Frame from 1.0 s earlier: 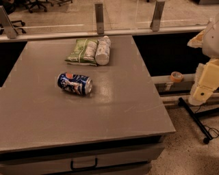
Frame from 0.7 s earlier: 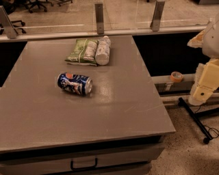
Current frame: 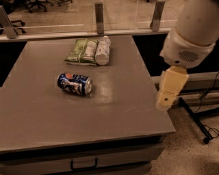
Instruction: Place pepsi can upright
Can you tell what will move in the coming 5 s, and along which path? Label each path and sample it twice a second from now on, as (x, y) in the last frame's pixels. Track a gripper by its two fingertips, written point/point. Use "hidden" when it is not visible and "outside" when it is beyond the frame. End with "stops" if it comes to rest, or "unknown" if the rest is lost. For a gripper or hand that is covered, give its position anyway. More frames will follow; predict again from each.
robot gripper with yellow fingers: (162, 108)/(162, 54) (141, 107)/(143, 54) (116, 103)/(123, 53) (94, 99)/(109, 54) (78, 99)/(96, 57) (69, 100)/(88, 61) (65, 103)/(86, 64) (64, 102)/(86, 65) (64, 101)/(88, 68) (66, 98)/(83, 71) (70, 92)/(80, 74)

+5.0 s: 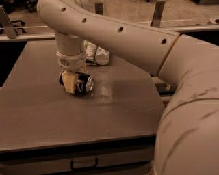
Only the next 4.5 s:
blue pepsi can: (76, 82) (75, 72) (72, 72) (79, 70) (94, 68) (98, 70) (100, 73) (102, 77) (103, 81) (108, 84)
robot gripper with yellow fingers: (70, 92)/(80, 74) (69, 83)/(79, 64) (66, 82)/(75, 62) (73, 79)/(81, 60) (87, 76)/(93, 58) (91, 79)/(96, 60) (94, 81)/(98, 63) (96, 86)/(100, 67) (98, 92)/(100, 70) (104, 100)/(98, 69)

